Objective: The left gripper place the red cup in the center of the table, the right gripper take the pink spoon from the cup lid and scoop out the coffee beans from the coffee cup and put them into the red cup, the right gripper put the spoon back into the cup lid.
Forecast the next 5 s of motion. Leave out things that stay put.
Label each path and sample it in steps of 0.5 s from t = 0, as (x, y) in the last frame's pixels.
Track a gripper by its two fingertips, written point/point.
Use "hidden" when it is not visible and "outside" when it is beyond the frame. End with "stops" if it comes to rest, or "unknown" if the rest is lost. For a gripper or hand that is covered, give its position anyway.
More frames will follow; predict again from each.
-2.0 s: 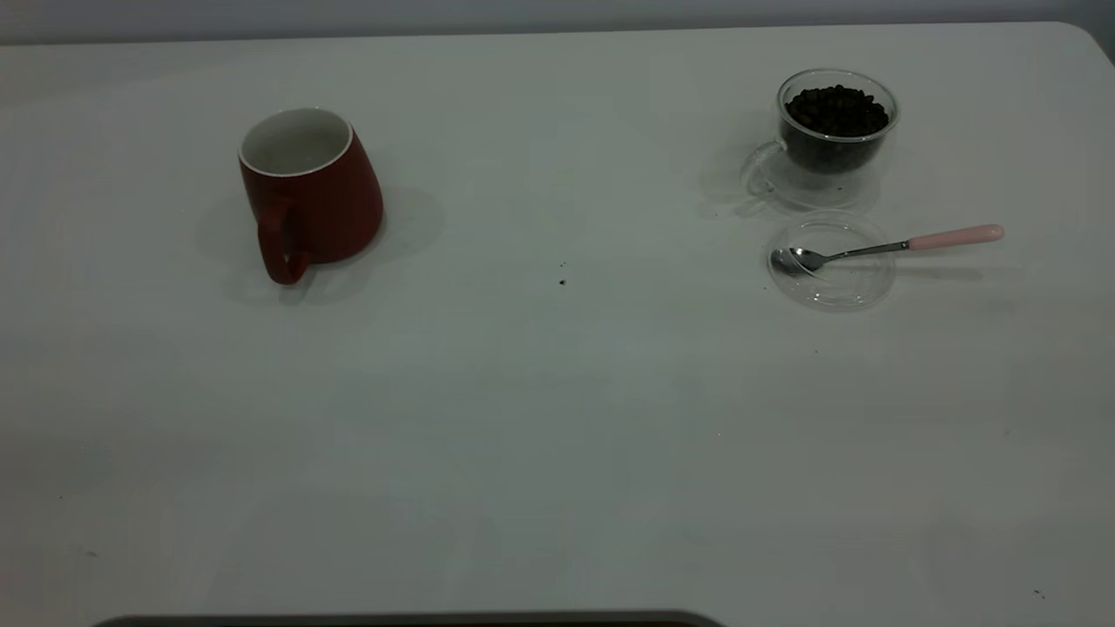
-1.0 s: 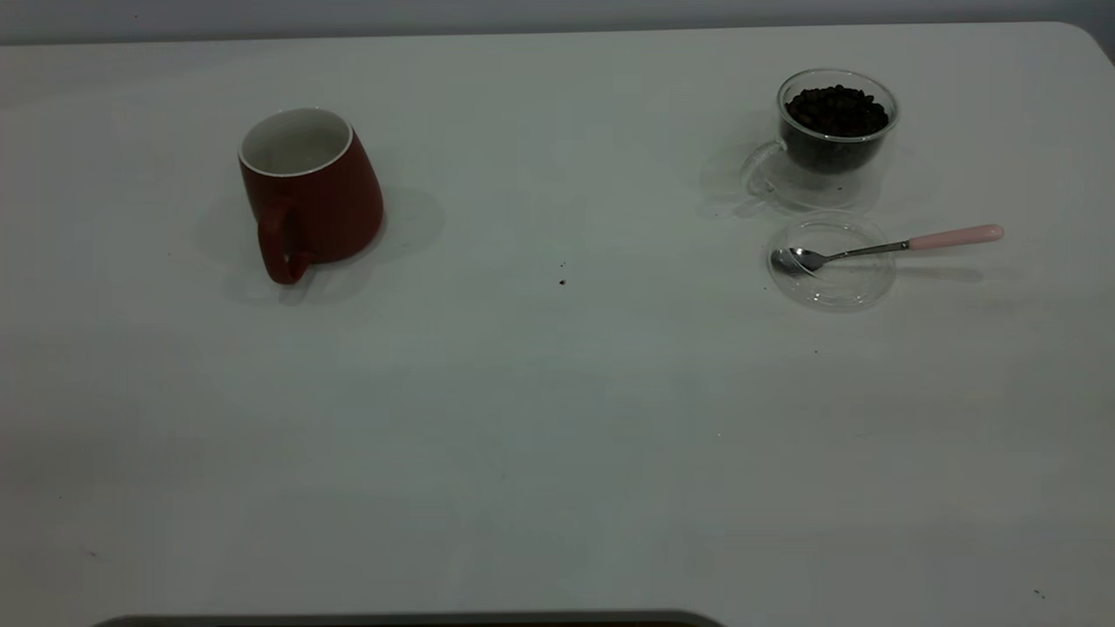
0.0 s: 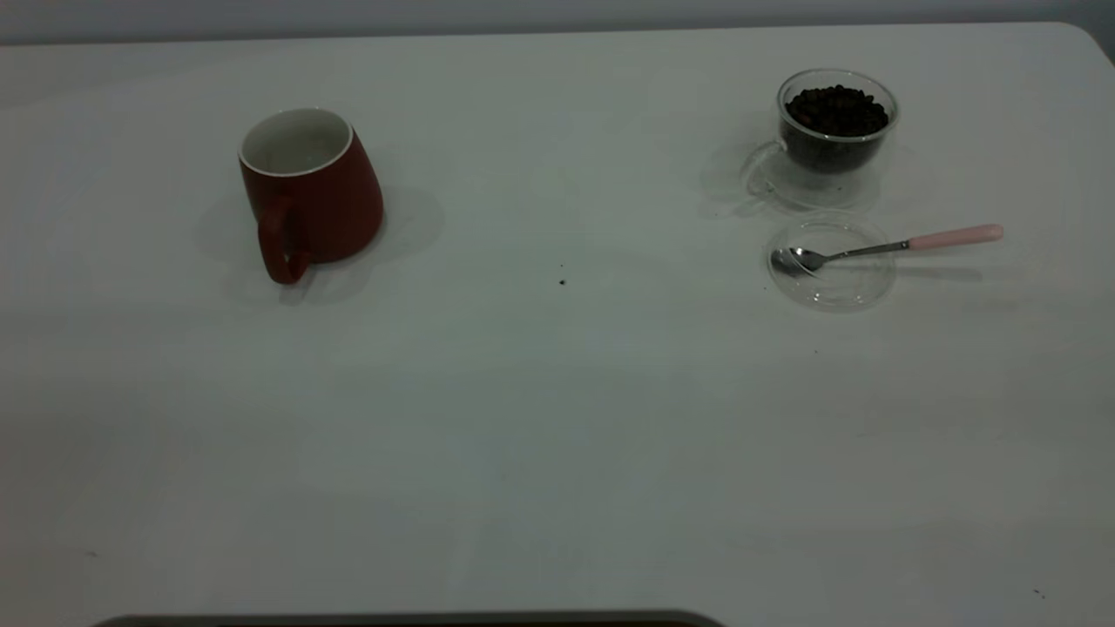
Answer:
red cup: (310, 192) (310, 192) (310, 192) (310, 192) (313, 191) (331, 190) (363, 187) (467, 181) (516, 179) stops
robot's left gripper: outside outside outside (1, 94)/(78, 109) (128, 116)/(167, 151) (212, 160)/(218, 204) (293, 156)/(289, 202) (404, 132)/(402, 182) (449, 127)/(451, 178) (196, 27)/(241, 53) outside

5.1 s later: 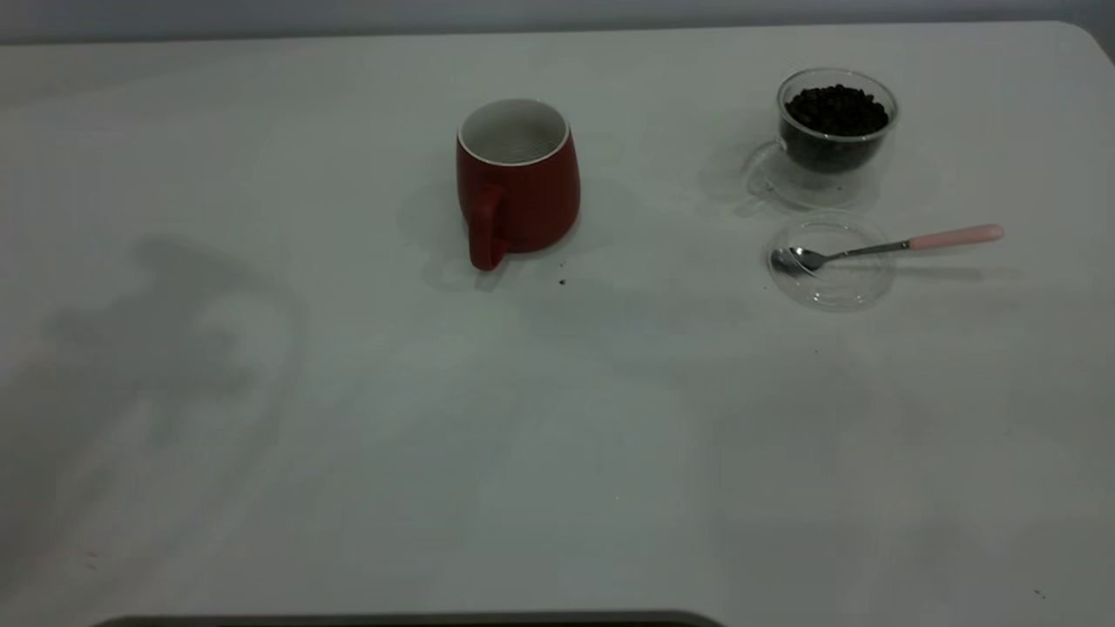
robot's right gripper: outside outside outside outside outside outside outside outside (1088, 80)/outside (951, 167)/(1012, 197) (1052, 122)/(1092, 168)

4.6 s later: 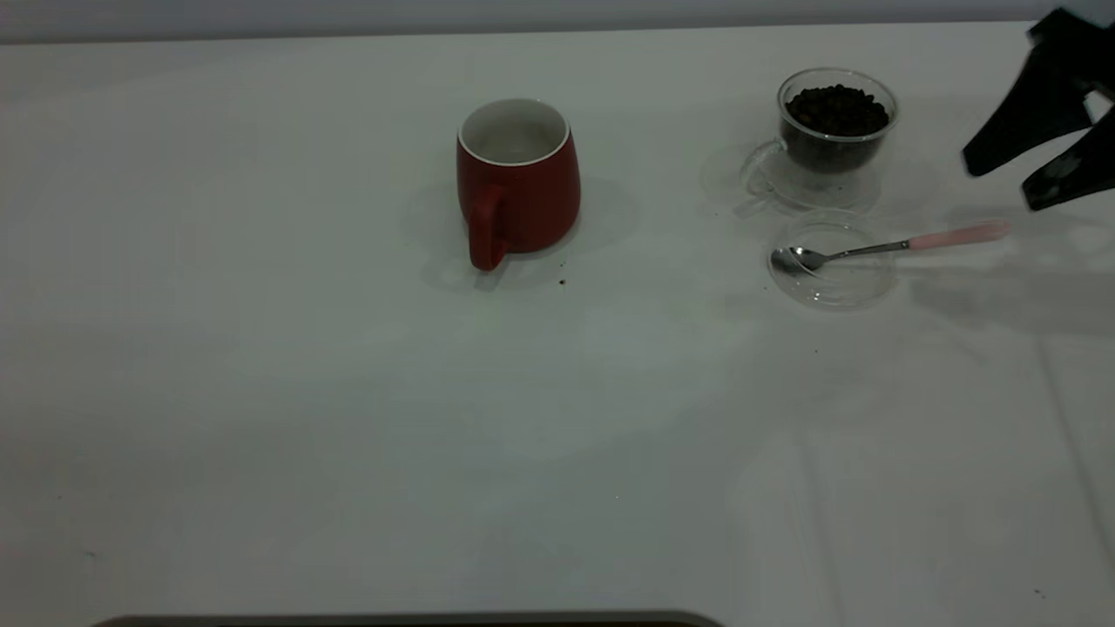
pink-handled spoon: (887, 247) (887, 247) (887, 247) (887, 247) (887, 247) (887, 247) (890, 244) (945, 177) (959, 130) (931, 118) (904, 106)
robot's right gripper: (974, 157)/(1031, 191) (1054, 141)/(1089, 190) (1004, 184)/(1025, 233) (977, 215)/(996, 265) (944, 216)/(961, 265) (927, 226)/(942, 267) (931, 236)/(934, 244) (992, 175)/(994, 182) (1002, 15)/(1004, 24) (966, 41)/(970, 47) (946, 84)/(950, 91)

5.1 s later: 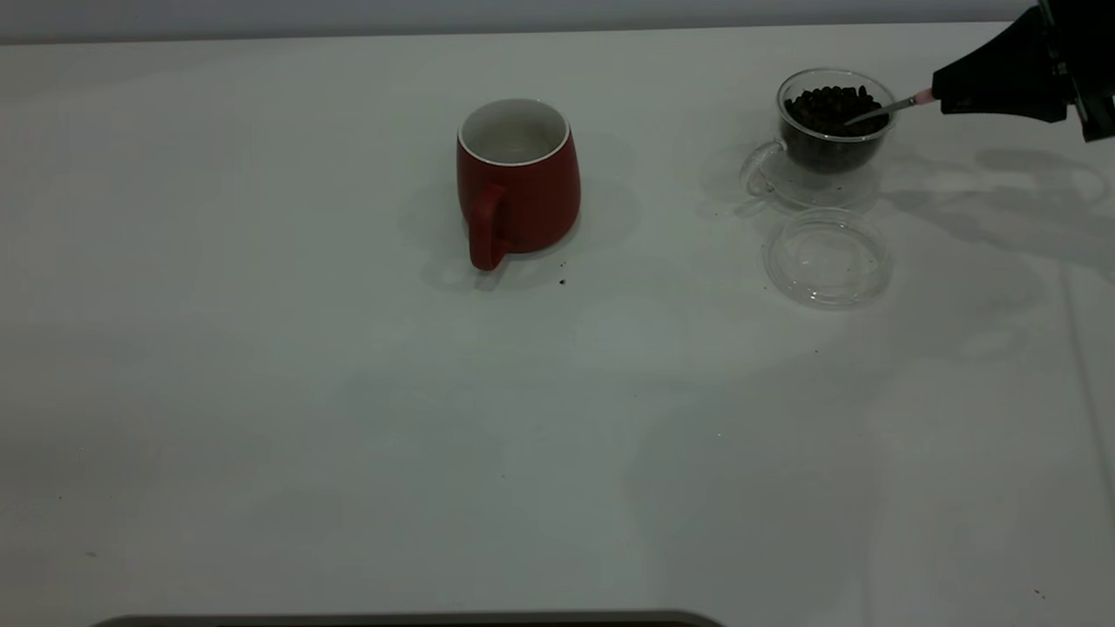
pink-handled spoon: (899, 105) (917, 97) (936, 89) (949, 78) (960, 73) (941, 62) (866, 29) (772, 17) (689, 43) (606, 70) hidden
robot's right gripper: (944, 88)/(948, 96) (989, 88)/(992, 98) (986, 76)/(988, 87) (1000, 65)/(1002, 76) (1021, 63)/(1021, 75) (1014, 68)/(1014, 80) (927, 19)/(928, 31) outside/(801, 2) (661, 9)/(664, 21) (642, 52)/(648, 59) outside

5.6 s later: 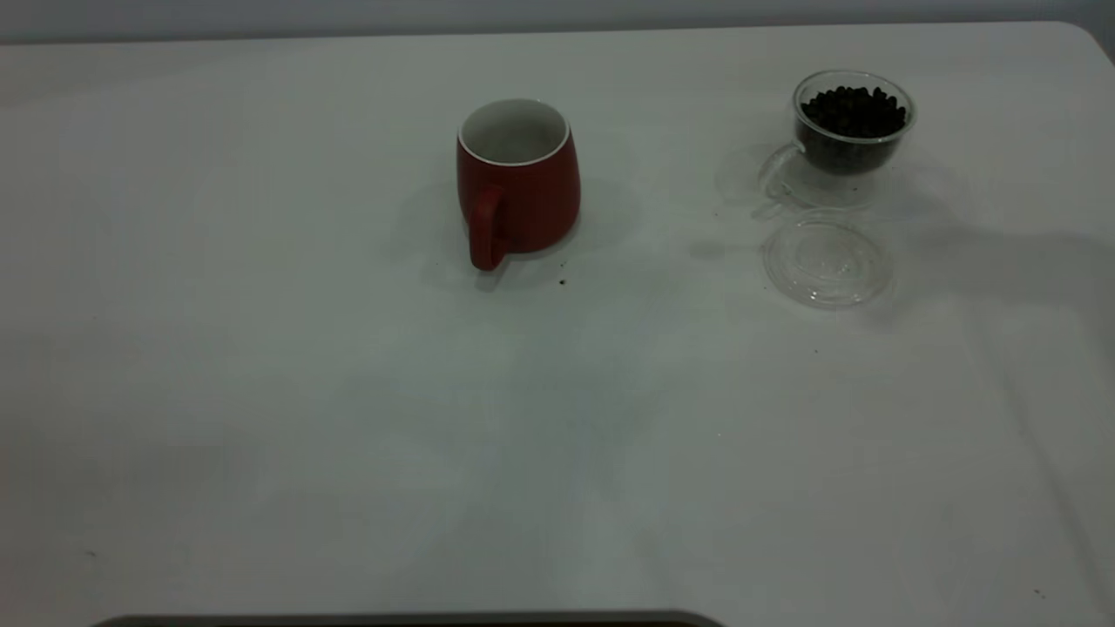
pink-handled spoon: hidden (963, 139) (930, 199) (877, 227) (865, 245) stops
robot's right gripper: outside (1033, 84)/(1039, 90) (982, 179)/(987, 186) (927, 214)/(931, 221) (910, 241)/(922, 260) (903, 237)/(931, 266) (976, 126)/(1033, 125) (845, 0)/(882, 39) outside outside outside

